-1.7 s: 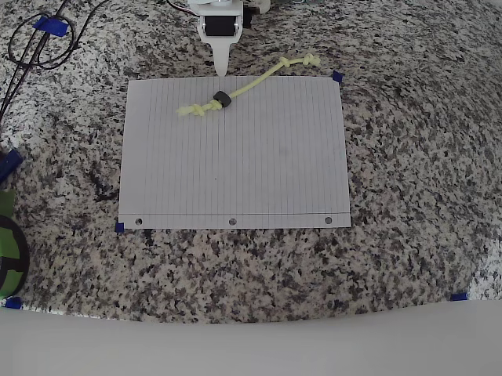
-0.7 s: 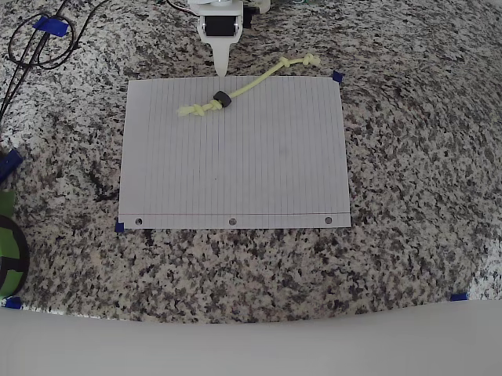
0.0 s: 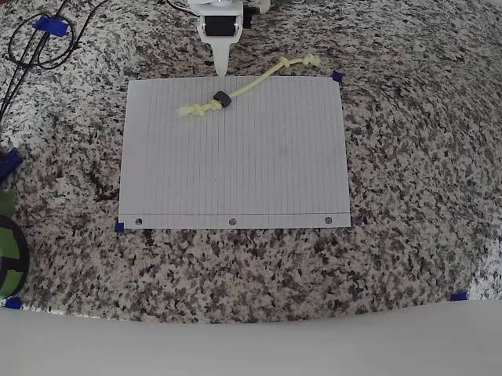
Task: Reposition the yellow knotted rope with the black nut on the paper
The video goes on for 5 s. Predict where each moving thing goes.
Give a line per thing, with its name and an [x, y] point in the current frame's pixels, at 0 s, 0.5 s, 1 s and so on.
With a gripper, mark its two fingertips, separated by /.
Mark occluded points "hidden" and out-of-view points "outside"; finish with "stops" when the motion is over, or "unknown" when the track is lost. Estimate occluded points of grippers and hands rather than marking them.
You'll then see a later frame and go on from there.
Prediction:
white robot gripper: [221, 74]/[222, 76] [221, 74]/[222, 76] [221, 74]/[222, 76] [220, 71]/[220, 74] [204, 81]/[203, 84] [188, 94]/[187, 100] [190, 105]/[189, 117] [194, 107]/[192, 120] [192, 106]/[190, 121] [192, 107]/[191, 119] [194, 109]/[194, 116]

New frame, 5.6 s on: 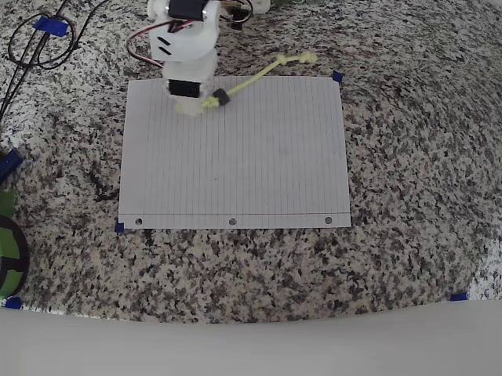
yellow knotted rope: [246, 83] [155, 102] [81, 84] [115, 92] [149, 97] [189, 95] [221, 94] [222, 95] [229, 106] stops
black nut: [221, 96] [159, 103] [81, 85] [114, 89] [119, 102] [162, 101] [197, 101] stops
white robot gripper: [191, 108]/[191, 115] [106, 105]/[104, 110] [53, 63]/[61, 70] [79, 80]/[89, 85] [169, 94]/[188, 93] [226, 93]/[243, 86] [271, 92]/[287, 81] [271, 93]/[292, 81] [273, 94]/[303, 85] [222, 98]/[239, 98] [175, 98]/[179, 104]

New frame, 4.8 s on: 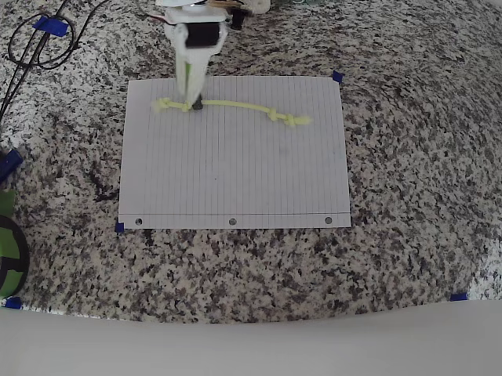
yellow knotted rope: [231, 108] [231, 108] [231, 108] [231, 108] [231, 108] [227, 109] [190, 107] [110, 98] [87, 97] [104, 100] [155, 114]
black nut: [197, 101] [197, 101] [197, 101] [197, 101] [197, 101] [195, 104] [168, 110] [105, 118] [88, 118] [101, 116] [143, 127]
white robot gripper: [183, 102]/[190, 107] [163, 93]/[164, 98] [162, 97]/[164, 107] [164, 100]/[168, 114] [162, 102]/[164, 113] [156, 106]/[157, 114] [127, 97]/[131, 104] [71, 66]/[83, 73] [64, 61]/[79, 68] [92, 73]/[108, 81] [178, 97]/[196, 99]

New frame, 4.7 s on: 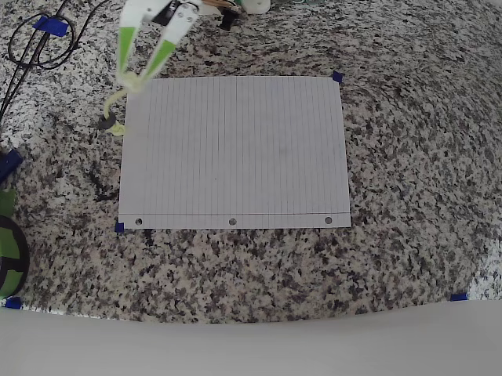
yellow knotted rope: [118, 102] [179, 121] [198, 115] [215, 110] [215, 113] [226, 111] [239, 113] [243, 116] stops
black nut: [107, 121] [167, 132] [173, 130] [187, 125] [190, 125] [197, 124] [204, 122] stops
white robot gripper: [120, 84]/[137, 90] [217, 105]/[235, 104] [249, 99]/[264, 96] [267, 95]/[279, 90] [271, 96]/[279, 90] [284, 94]/[291, 87] [293, 91]/[305, 83] [296, 90]/[314, 83] [232, 107]/[238, 105] [204, 112]/[208, 113] [204, 117]/[208, 119]

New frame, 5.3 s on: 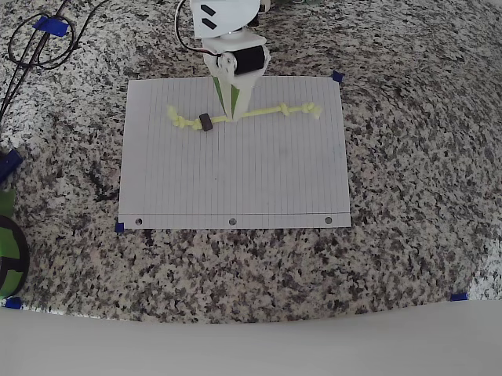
yellow knotted rope: [243, 116] [243, 116] [241, 114] [233, 109] [227, 106] [227, 106] [227, 106] [229, 103] [225, 102] stops
black nut: [206, 121] [206, 121] [203, 121] [197, 120] [192, 120] [192, 120] [192, 120] [193, 116] [190, 111] stops
white robot gripper: [230, 120]/[235, 121] [227, 134]/[232, 134] [212, 125]/[219, 125] [204, 123]/[210, 125] [193, 125]/[198, 127] [175, 125]/[179, 129] [174, 129]/[177, 134] [175, 126]/[179, 131] [169, 121]/[173, 126] [164, 117]/[166, 121] [159, 114]/[160, 117]

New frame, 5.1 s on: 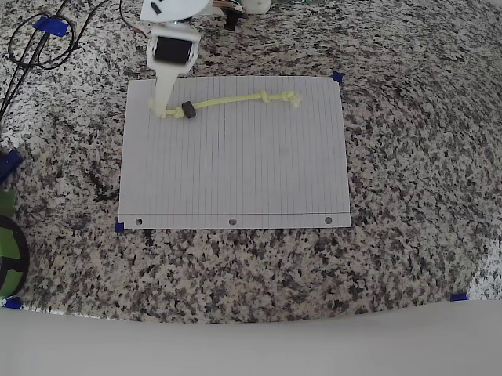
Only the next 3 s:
white robot gripper: [158, 113]/[158, 116] [194, 78]/[194, 80] [221, 70]/[222, 73] [222, 74]/[223, 76] [221, 74]/[221, 77] stops

